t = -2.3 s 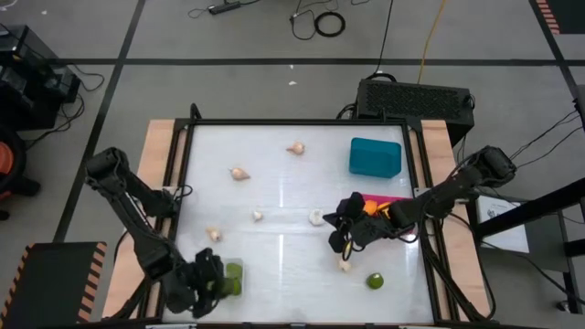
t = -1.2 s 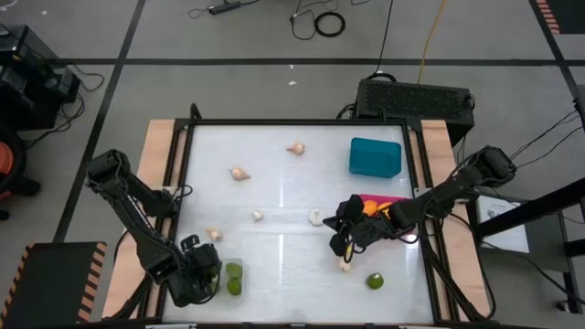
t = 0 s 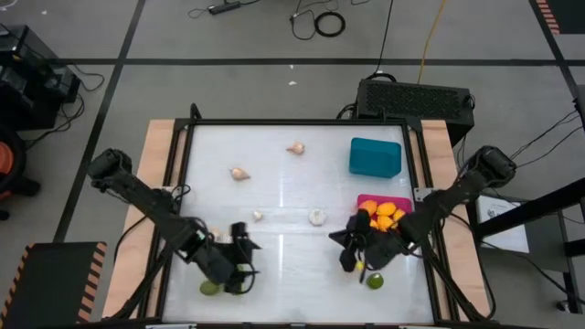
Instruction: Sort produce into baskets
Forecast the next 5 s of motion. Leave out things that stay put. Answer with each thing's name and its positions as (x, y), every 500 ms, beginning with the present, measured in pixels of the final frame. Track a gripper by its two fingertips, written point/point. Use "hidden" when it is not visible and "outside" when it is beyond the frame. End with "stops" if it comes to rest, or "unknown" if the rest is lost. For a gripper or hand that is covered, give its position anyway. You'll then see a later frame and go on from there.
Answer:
robot's left gripper: (261, 249)/(259, 271) (315, 259)/(309, 281) (332, 252)/(328, 272) (330, 249)/(325, 269) (275, 220)/(273, 243) (233, 195)/(237, 217) (236, 201)/(240, 222) stops
robot's right gripper: (329, 235)/(329, 235) (341, 253)/(341, 253) (343, 255)/(343, 255) (348, 283)/(348, 283) (364, 286)/(364, 286) (383, 295)/(383, 292) (378, 295)/(378, 278) (375, 286)/(376, 269) (378, 287)/(380, 270) (378, 284)/(379, 273) (350, 291)/(352, 279)

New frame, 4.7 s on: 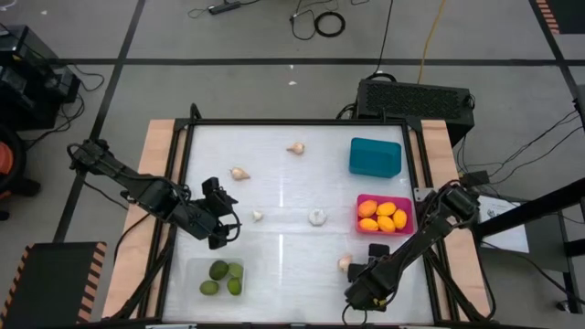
robot's left gripper: (238, 202)/(242, 223) (238, 202)/(242, 223) (238, 201)/(241, 223) (239, 198)/(242, 219) (240, 199)/(244, 220) (243, 200)/(245, 223) (239, 181)/(245, 200) (240, 174)/(241, 193) (242, 181)/(241, 200) stops
robot's right gripper: (377, 284)/(377, 272) (321, 291)/(322, 278) (244, 289)/(242, 275) (217, 294)/(215, 278) (226, 285)/(224, 262) (292, 241)/(290, 223) (308, 217)/(305, 201) (319, 210)/(322, 195) (310, 212)/(314, 199) (308, 218)/(311, 205) (310, 214)/(311, 210)

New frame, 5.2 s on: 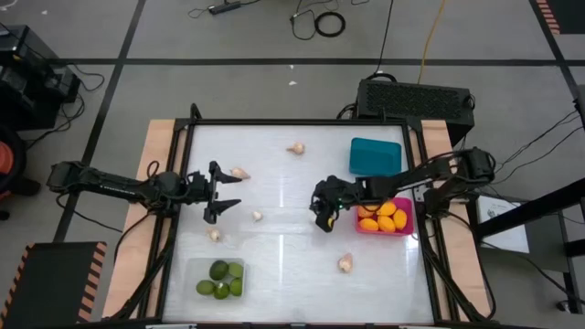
large white garlic bulb: hidden hidden (374, 154) (364, 157) stops
robot's right gripper: (309, 208)/(310, 208) (332, 160)/(332, 160) (367, 148)/(369, 145) (360, 144)/(366, 136) (291, 159)/(296, 150) (257, 210)/(258, 199) (247, 221)/(249, 203) (254, 222)/(257, 203) (258, 221)/(260, 209) (283, 193)/(284, 186) (344, 149)/(346, 143)

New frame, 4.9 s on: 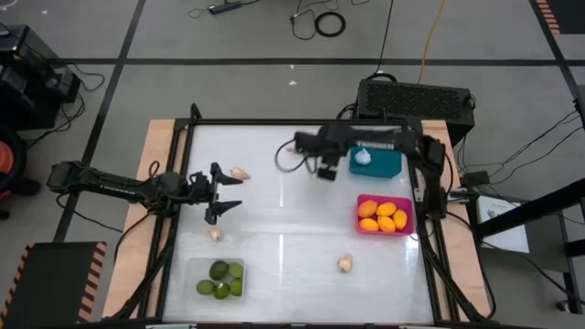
robot's right gripper: (330, 158)/(331, 152) (368, 141)/(372, 136) (380, 151)/(388, 140) (353, 173)/(365, 163) (346, 230)/(359, 220) (341, 261)/(355, 253) (341, 269)/(357, 261) (348, 272)/(363, 264) (350, 271)/(361, 263) (343, 250)/(349, 244) (350, 177)/(358, 171)

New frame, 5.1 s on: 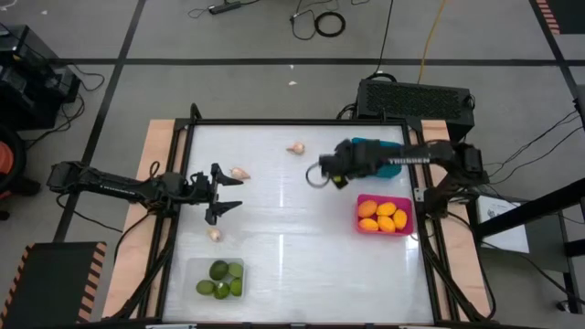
robot's right gripper: (353, 167)/(361, 161) (375, 155)/(385, 149) (376, 158)/(390, 149) (322, 155)/(335, 145) (288, 153)/(301, 145) (291, 150)/(303, 143) (292, 152)/(301, 146) (301, 152)/(306, 147) (348, 139)/(354, 132) (382, 155)/(389, 151) (378, 161)/(392, 154)

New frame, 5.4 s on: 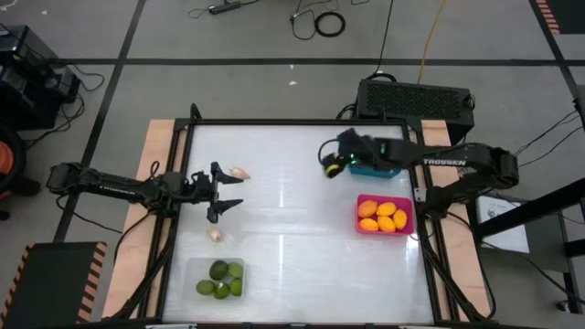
beige garlic bulb: (214, 234) (214, 234) (214, 234) (214, 234) (214, 233) (216, 230) hidden hidden hidden hidden (381, 152)
robot's left gripper: (244, 181)/(243, 200) (244, 180)/(243, 199) (232, 158)/(241, 173) stops
robot's right gripper: (329, 158)/(342, 150) (263, 213)/(268, 197) (225, 235)/(227, 218) (212, 234)/(214, 218) (214, 240)/(215, 223) (215, 234)/(215, 222) (225, 228)/(225, 220) (258, 209)/(257, 201) (315, 163)/(316, 155) (360, 144)/(364, 138) (372, 154)/(382, 146)

